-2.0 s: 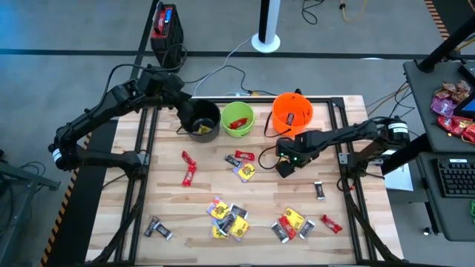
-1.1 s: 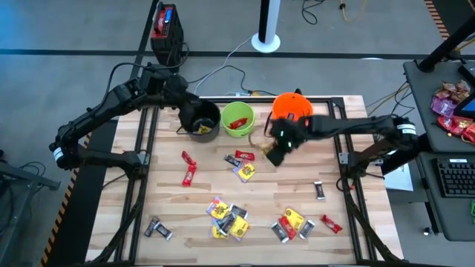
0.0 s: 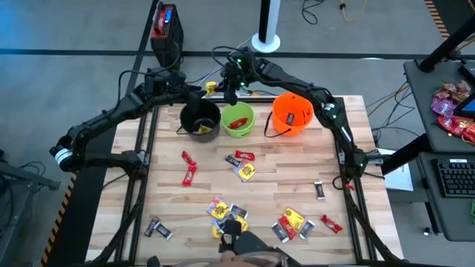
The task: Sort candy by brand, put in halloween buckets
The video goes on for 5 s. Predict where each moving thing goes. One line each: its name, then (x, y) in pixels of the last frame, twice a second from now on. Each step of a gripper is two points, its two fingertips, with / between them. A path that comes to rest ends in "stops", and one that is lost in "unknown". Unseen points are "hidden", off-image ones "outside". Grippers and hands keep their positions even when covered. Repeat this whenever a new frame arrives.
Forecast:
yellow candy packet: (212, 88) (209, 87) (205, 91) (204, 101) (200, 115) (206, 124) stops
red candy bar: (189, 175) (189, 175) (189, 175) (189, 175) (189, 175) (189, 175) (189, 175) (189, 175) (190, 175) (193, 171) (200, 156)
robot's left gripper: (202, 89)/(206, 92) (204, 88)/(209, 92) (209, 93)/(209, 94) (206, 104)/(206, 104) (200, 115)/(201, 117) (187, 128)/(193, 133) (187, 163)/(193, 169) (189, 167)/(195, 172) (189, 170)/(194, 175) (194, 175)/(194, 176) (201, 149)/(202, 149)
robot's right gripper: (214, 89)/(214, 89) (212, 90)/(212, 90) (210, 94)/(210, 94) (215, 101)/(216, 100) (221, 105)/(223, 100) (226, 111)/(229, 107) (225, 117)/(228, 111) (224, 121)/(227, 115) (225, 122)/(227, 116) (227, 123)/(229, 116) (231, 117)/(233, 111)

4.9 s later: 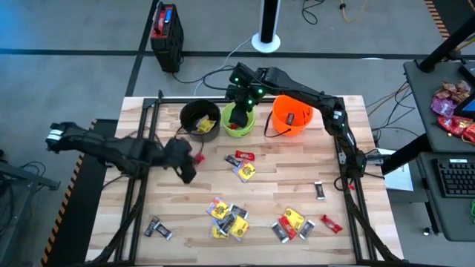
red candy bar: (197, 161) (215, 139) (233, 116) (241, 120) stops
robot's left gripper: (198, 160)/(198, 160) (223, 107)/(223, 107) (239, 104)/(240, 106) (238, 109)/(240, 112) (215, 127)/(215, 130) (204, 128)/(205, 131) (202, 116)/(203, 119) (202, 117)/(203, 120) (202, 117)/(203, 120) (203, 120)/(204, 123) (214, 136)/(215, 139)
robot's right gripper: (230, 121)/(232, 114) (239, 101)/(243, 94) (243, 98)/(247, 91) (246, 101)/(249, 93) (262, 125)/(264, 117) (240, 157)/(242, 148) (233, 165)/(236, 157) (231, 167)/(233, 161) (233, 166)/(233, 165) (254, 141)/(255, 141) (284, 114)/(286, 113)

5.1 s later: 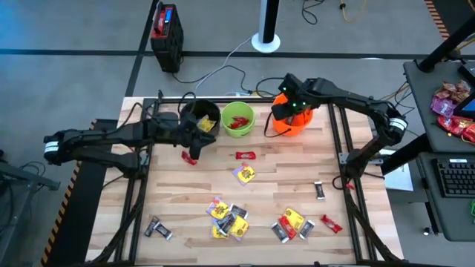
yellow and purple candy packet: (244, 174) (244, 174) (244, 174) (244, 174) hidden hidden (207, 119) stops
robot's left gripper: (215, 138)/(216, 140) (226, 151)/(228, 154) (245, 163)/(248, 169) (245, 166)/(249, 175) (246, 172)/(247, 173) (237, 154)/(237, 154) (194, 113)/(195, 113) (194, 110)/(197, 115) (198, 118)/(200, 123) stops
robot's right gripper: (285, 113)/(288, 112) (283, 117)/(290, 114) (287, 111)/(294, 107) (286, 115)/(292, 110) (286, 115)/(292, 110) (286, 115)/(292, 109) (280, 131)/(286, 125) (271, 193)/(277, 186) (249, 219)/(252, 209) (238, 216)/(241, 206) (240, 205)/(241, 203)

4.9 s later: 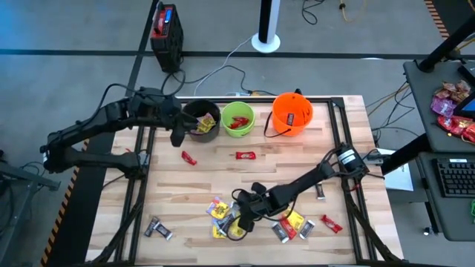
dark brown chocolate bar: (238, 209) hidden hidden (295, 114) (295, 122) stops
red candy bar: (246, 155) (246, 155) (246, 155) (246, 155) (246, 155) (246, 155) (246, 156) (246, 159) (243, 108) (237, 123) (237, 123)
robot's left gripper: (196, 120)/(197, 125) (197, 119)/(199, 125) (199, 133)/(200, 139) (205, 138)/(207, 143) (211, 143)/(214, 146) (220, 135)/(223, 138) (225, 131)/(228, 134) (225, 135)/(228, 139) (195, 177)/(198, 180) (191, 158)/(190, 165) (188, 162)/(185, 167)
robot's right gripper: (240, 208)/(242, 204) (241, 196)/(241, 195) (289, 114)/(289, 114) (300, 103)/(303, 101) (261, 124)/(265, 117) (253, 158)/(254, 150) (246, 161)/(247, 154) (247, 161)/(248, 159) (244, 111)/(244, 110) (238, 117)/(241, 113) (236, 109)/(242, 104)

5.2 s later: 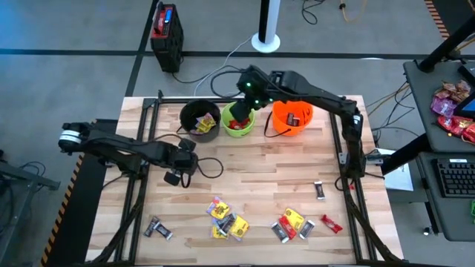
red candy bar: hidden hidden hidden (226, 108) (244, 106) (242, 112) (240, 118) stops
dark brown chocolate bar: (319, 191) (319, 191) (319, 191) (319, 191) (319, 191) (319, 191) (319, 191) (319, 191) (311, 185) (289, 170) (268, 156)
robot's left gripper: (190, 160)/(187, 165) (192, 162)/(190, 167) (193, 167)/(192, 168) (227, 112)/(227, 113) (247, 106)/(247, 106) (245, 104)/(245, 105) (235, 110)/(238, 115) (222, 148)/(225, 153) (195, 141)/(199, 146) (190, 131)/(194, 137) (195, 141)/(198, 147)
robot's right gripper: (236, 109)/(243, 103) (235, 115)/(242, 109) (241, 122)/(247, 115) (254, 129)/(261, 121) (269, 117)/(276, 109) (270, 122)/(277, 113) (272, 133)/(279, 125) (288, 169)/(295, 161) (314, 189)/(323, 184) (316, 192)/(323, 189) (300, 192)/(301, 191)

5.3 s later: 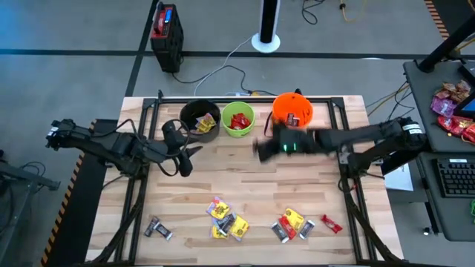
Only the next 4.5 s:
dark brown chocolate bar: (255, 147) (268, 135) (281, 124) (286, 119) (286, 119) hidden hidden hidden hidden hidden
yellow and purple candy packet: (217, 208) (217, 208) (217, 208) (217, 208) (218, 209) (218, 210) (217, 209) (214, 205) stops
robot's left gripper: (200, 140)/(202, 146) (205, 129)/(209, 134) (211, 122)/(215, 127) (187, 183)/(190, 187) (202, 207)/(202, 213) (219, 201)/(218, 207) (219, 205)/(218, 211) (212, 201)/(212, 201) (208, 194)/(208, 195) (210, 198)/(209, 208)
robot's right gripper: (254, 143)/(254, 142) (301, 105)/(302, 104) (293, 108)/(297, 106) (282, 106)/(289, 101) (276, 114)/(283, 110) (272, 121)/(278, 117) (270, 125)/(277, 121) stops

